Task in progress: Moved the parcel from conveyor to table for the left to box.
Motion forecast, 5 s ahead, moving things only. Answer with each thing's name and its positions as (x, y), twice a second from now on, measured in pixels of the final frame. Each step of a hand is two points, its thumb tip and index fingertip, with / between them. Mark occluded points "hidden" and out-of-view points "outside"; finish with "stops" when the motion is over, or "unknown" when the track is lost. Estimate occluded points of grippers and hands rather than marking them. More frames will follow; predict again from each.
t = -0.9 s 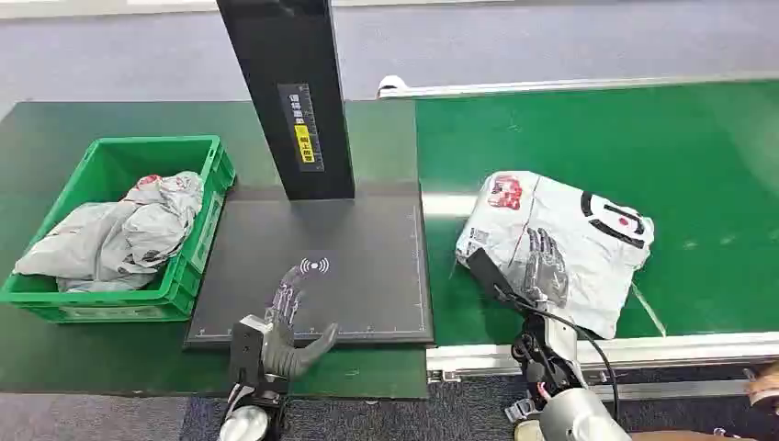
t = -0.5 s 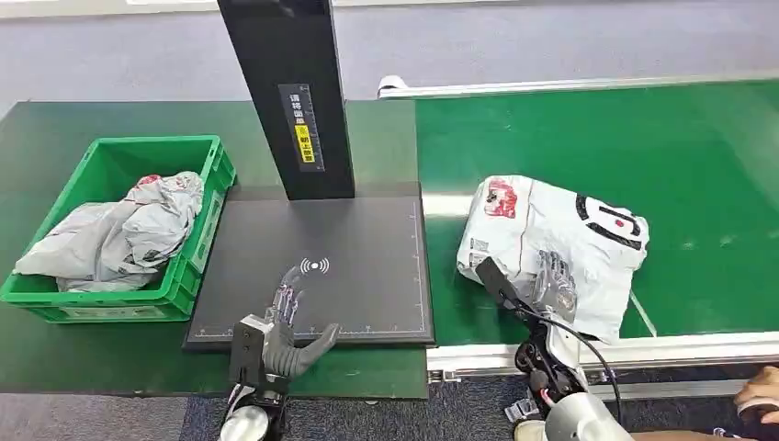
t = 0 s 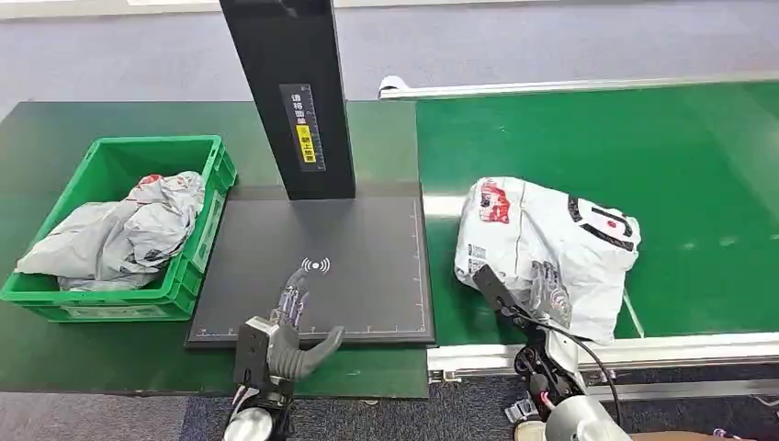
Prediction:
white parcel bag with red and black print: (548, 253) (534, 251) (534, 223) (503, 192) (405, 175) (389, 200) (374, 224) (369, 262) (369, 274) (373, 277) (382, 277)
left robot hand: (340, 328)/(304, 269) (343, 329)/(307, 269) (324, 319)/(280, 260) (293, 298)/(240, 244) (237, 257)/(173, 210) (223, 243)/(152, 197) (211, 232)/(138, 187) (226, 230)/(159, 180) (286, 253)/(236, 183) (332, 283)/(307, 205) (350, 295)/(343, 233)
right robot hand: (509, 280)/(538, 261) (517, 280)/(538, 269) (527, 260)/(552, 248) (511, 235)/(539, 220) (418, 217)/(447, 197) (372, 236)/(395, 217) (334, 251)/(349, 236) (318, 251)/(329, 190) (407, 207)/(464, 121) (490, 232)/(566, 162) (495, 256)/(566, 190)

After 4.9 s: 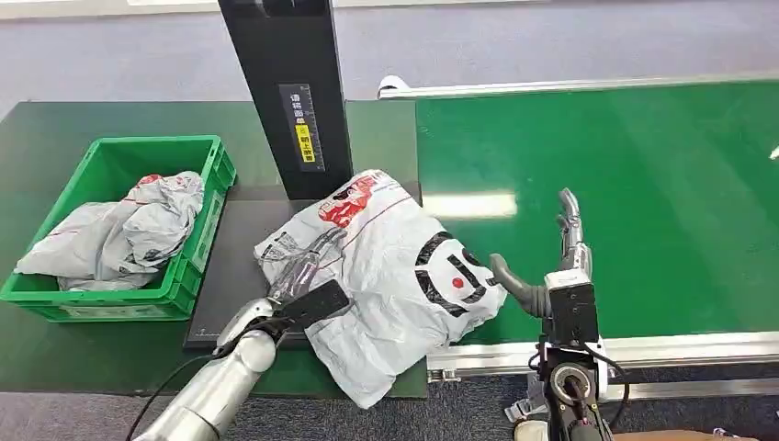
white parcel bag with red and black print: (381, 279) (388, 268) (347, 244) (278, 210) (183, 178) (149, 182) (127, 194) (108, 198) (116, 197) (127, 197) (128, 197)
left robot hand: (349, 301)/(342, 230) (354, 270)/(346, 242) (294, 242)/(289, 207) (211, 204)/(198, 170) (123, 175)/(93, 153) (102, 179)/(75, 158) (107, 195)/(77, 176) (92, 213)/(54, 202) (88, 210)/(41, 188) (82, 185)/(12, 181) (111, 199)/(7, 155)
right robot hand: (494, 256)/(565, 190) (498, 257)/(568, 191) (521, 269)/(598, 211) (545, 278)/(627, 227) (552, 277)/(638, 225) (545, 272)/(629, 218) (526, 266)/(604, 206) (516, 269)/(592, 206) (519, 271)/(595, 210) (528, 276)/(606, 218) (530, 278)/(610, 220)

